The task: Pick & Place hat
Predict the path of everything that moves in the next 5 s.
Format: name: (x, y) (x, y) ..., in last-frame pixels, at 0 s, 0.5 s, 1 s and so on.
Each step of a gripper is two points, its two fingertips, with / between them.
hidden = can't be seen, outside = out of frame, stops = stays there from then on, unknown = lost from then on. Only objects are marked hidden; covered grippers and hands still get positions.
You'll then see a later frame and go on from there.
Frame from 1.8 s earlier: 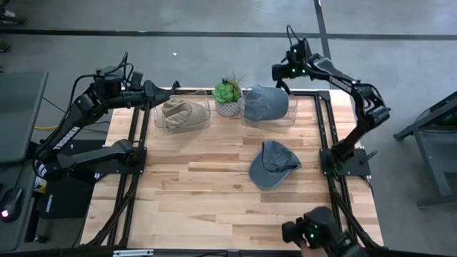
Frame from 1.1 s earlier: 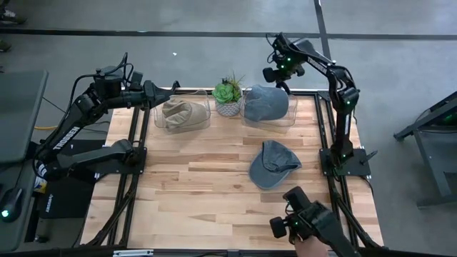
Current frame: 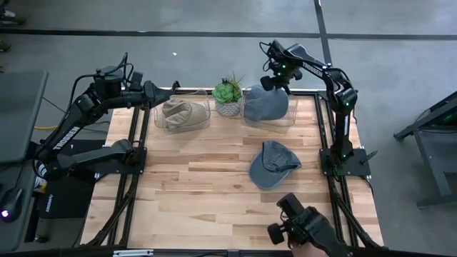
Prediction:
blue baseball cap: (266, 104) (266, 104) (265, 108) (264, 110) (264, 110) (264, 110) (264, 110) (264, 110) (264, 112) (264, 114) (264, 116)
robot's right gripper: (276, 89)/(276, 89) (273, 88)/(273, 88) (274, 94)/(274, 94) (273, 95)/(273, 95) (272, 95)/(272, 95) (264, 109)/(264, 109) (266, 117)/(267, 111) (260, 120)/(259, 107) (261, 111)/(261, 105) (262, 110)/(262, 109) (261, 113)/(261, 113)

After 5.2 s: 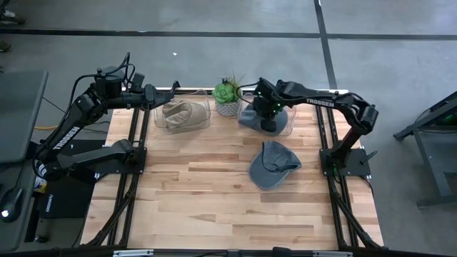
robot's left gripper: (170, 100)/(174, 97) (170, 100)/(174, 96) (169, 100)/(174, 96) (169, 100)/(174, 96) (169, 100)/(174, 96) (169, 100)/(174, 96) (170, 100)/(174, 96) (170, 101)/(174, 98) (171, 107)/(174, 105) (174, 109)/(177, 108) (174, 110)/(177, 106)
robot's right gripper: (261, 116)/(261, 116) (262, 120)/(262, 120) (259, 120)/(260, 119) (257, 119)/(258, 113) (265, 106)/(266, 106) (262, 110)/(262, 110) (263, 109)/(263, 109) (267, 110)/(267, 110) (281, 134)/(281, 134) (289, 149)/(289, 149) (295, 165)/(295, 165)

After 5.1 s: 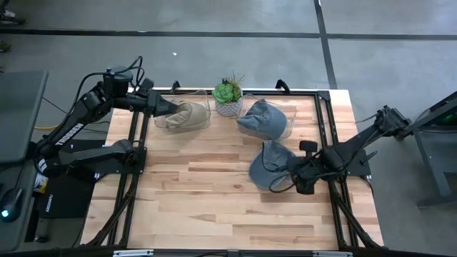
blue denim baseball cap: (273, 165) (273, 165) (273, 165) (273, 165) (273, 165) (273, 165) (271, 164) (271, 164) (270, 163) (269, 167) (270, 156)
robot's left gripper: (175, 111)/(178, 108) (194, 124)/(200, 123) (215, 143)/(223, 144) (223, 148)/(231, 149) (223, 148)/(231, 149) (223, 149)/(231, 150) (223, 149)/(231, 151) (223, 150)/(231, 151) (223, 150)/(231, 152) stops
robot's right gripper: (296, 168)/(296, 168) (298, 179)/(297, 174) (294, 176)/(292, 164) (288, 179)/(289, 167) (283, 183)/(281, 171) (280, 183)/(278, 172) (278, 176)/(278, 169) (278, 176)/(277, 166) (282, 176)/(283, 165) (280, 180)/(281, 179) (262, 182)/(262, 182)

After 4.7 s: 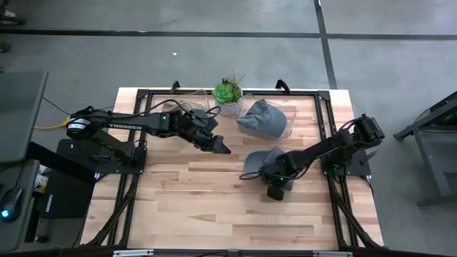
blue denim baseball cap: (268, 168) (272, 148) (275, 128) (276, 114) (277, 106) (277, 101) (277, 101) (277, 101) (276, 102) (274, 107) (266, 110)
robot's left gripper: (223, 151)/(230, 153) (220, 151)/(228, 153) (228, 139)/(233, 141) (238, 124)/(239, 123) (247, 117)/(248, 113) (253, 112)/(251, 106) (267, 114)/(264, 109) (266, 109)/(266, 108) (266, 109)/(266, 109) (266, 110)/(266, 110) (258, 98)/(258, 98)
robot's right gripper: (274, 184)/(275, 184) (259, 173)/(259, 173) (263, 138)/(263, 138) (267, 117)/(267, 116) (266, 109)/(267, 108) (266, 110)/(266, 109) (265, 110)/(265, 110) (265, 111)/(265, 110) (263, 114)/(264, 111) (260, 123)/(263, 118) (263, 132)/(266, 127)

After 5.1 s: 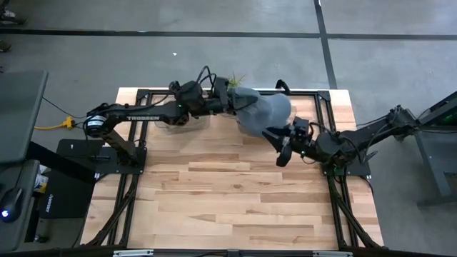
blue denim baseball cap: (263, 109) (243, 106) (230, 108) (220, 110) (221, 111) (221, 112) (222, 113) (224, 111) (226, 109) stops
robot's left gripper: (258, 98)/(258, 98) (246, 95)/(246, 95) (227, 103)/(227, 103) (221, 103)/(221, 103) (220, 107)/(220, 107) (220, 107)/(220, 107) (220, 111)/(220, 111) (225, 112)/(225, 112) stops
robot's right gripper: (263, 133)/(265, 128) (261, 142)/(263, 138) (260, 135)/(262, 134) (253, 126)/(255, 124) (248, 121)/(252, 120) (238, 113)/(237, 114) (234, 112)/(229, 113) (235, 114)/(229, 115) (232, 111)/(231, 111) stops

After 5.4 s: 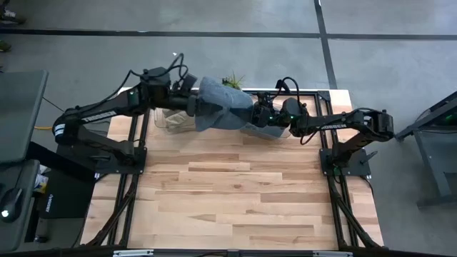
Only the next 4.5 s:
blue denim baseball cap: (224, 106) (222, 105) (224, 98) (238, 97) (257, 103) (267, 108) (264, 113) (264, 116) (264, 112) (258, 114)
robot's left gripper: (222, 106)/(223, 109) (208, 101)/(213, 104) (196, 90)/(201, 93) (174, 85)/(178, 88) (148, 87)/(152, 90) (146, 89)/(151, 93) (146, 89)/(151, 93) (146, 92)/(151, 96) stops
robot's right gripper: (231, 110)/(231, 110) (231, 110)/(231, 110) (232, 104)/(232, 104) (245, 93)/(245, 93) (269, 100)/(269, 100) (270, 107)/(270, 107) (263, 113)/(263, 113) (270, 116)/(270, 116) (263, 109)/(263, 109) (259, 111)/(259, 111)

